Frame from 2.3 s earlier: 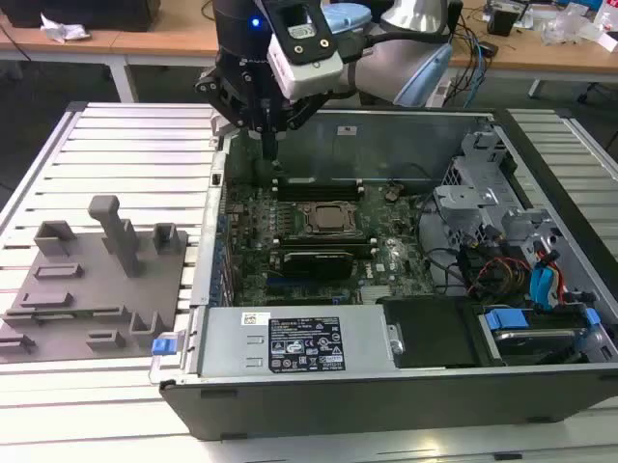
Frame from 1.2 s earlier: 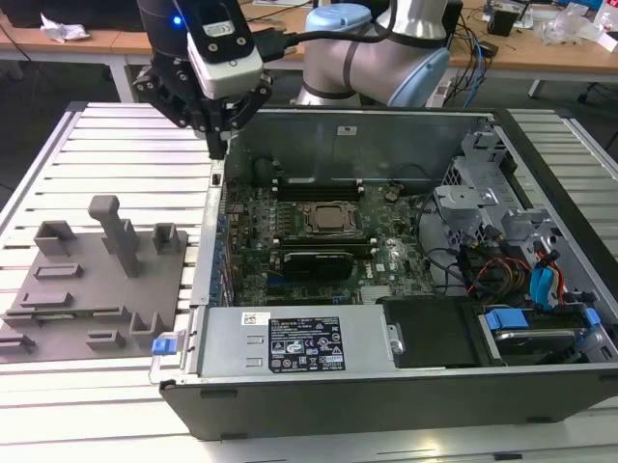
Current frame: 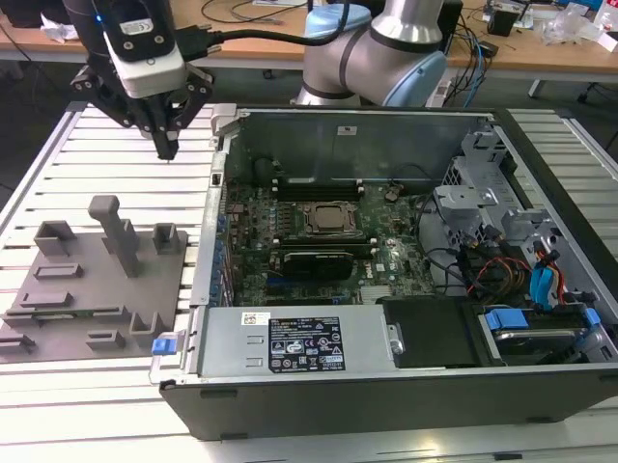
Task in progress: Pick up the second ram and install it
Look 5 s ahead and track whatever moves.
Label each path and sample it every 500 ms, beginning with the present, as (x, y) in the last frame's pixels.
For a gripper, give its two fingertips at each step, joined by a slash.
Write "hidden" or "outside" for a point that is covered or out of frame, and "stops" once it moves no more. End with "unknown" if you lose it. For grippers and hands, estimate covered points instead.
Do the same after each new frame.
gripper: (174, 167)/(174, 167) (156, 167)/(156, 167) (143, 168)/(143, 168) (134, 168)/(133, 168) (122, 168)/(122, 168) (109, 168)/(108, 168) (90, 169)/(89, 169) (74, 169)/(73, 169) (58, 170)/(57, 169) (34, 170)/(34, 170) (17, 170)/(16, 170)

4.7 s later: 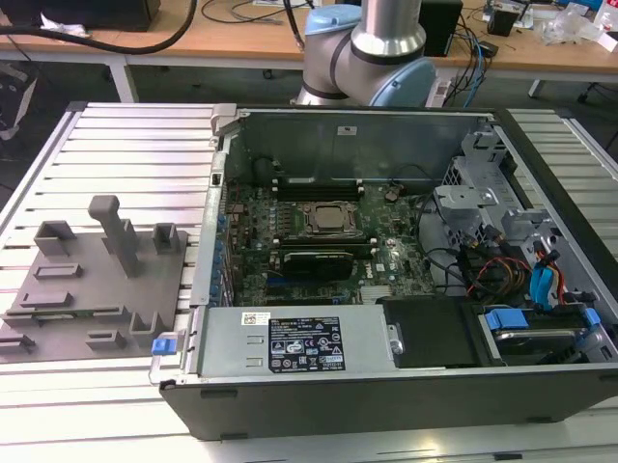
gripper: (25, 170)/(24, 170) (12, 171)/(11, 170) (2, 171)/(1, 171) (3, 171)/(2, 171) (5, 174)/(4, 174) (4, 181)/(3, 181) outside outside outside outside outside

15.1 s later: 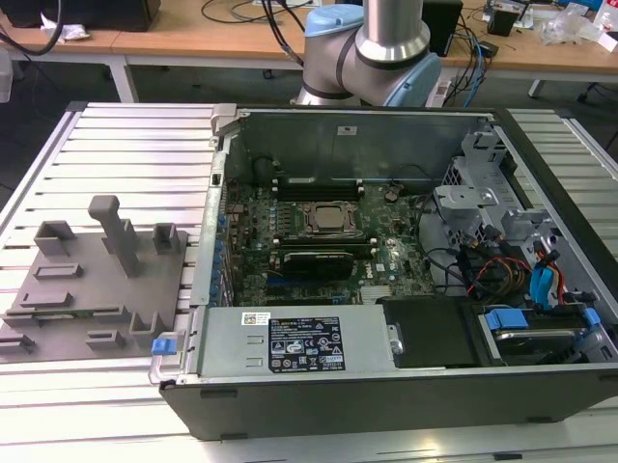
gripper: outside outside outside outside outside outside (1, 246)/outside (3, 248)/outside (4, 250)/outside (7, 253)/outside (8, 254)/outside

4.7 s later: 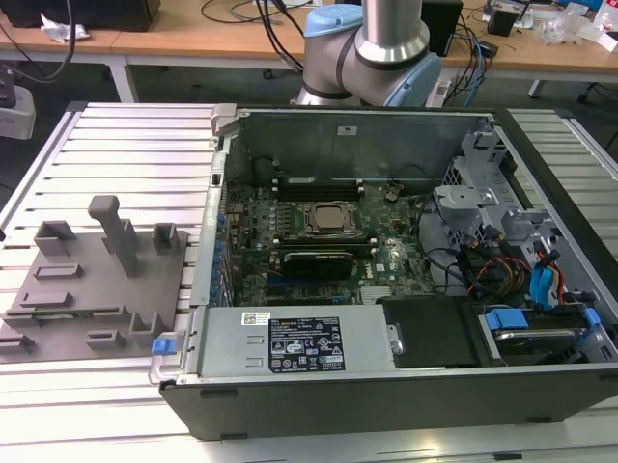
gripper: (7, 253)/outside (9, 255)/outside (11, 257)/outside (13, 259)/(1, 281) (14, 261)/(3, 282) (21, 268)/(10, 289) (23, 271)/(13, 292) (26, 274)/(15, 294) (27, 276)/(17, 296) (29, 278)/(19, 298) (32, 281)/(22, 301)

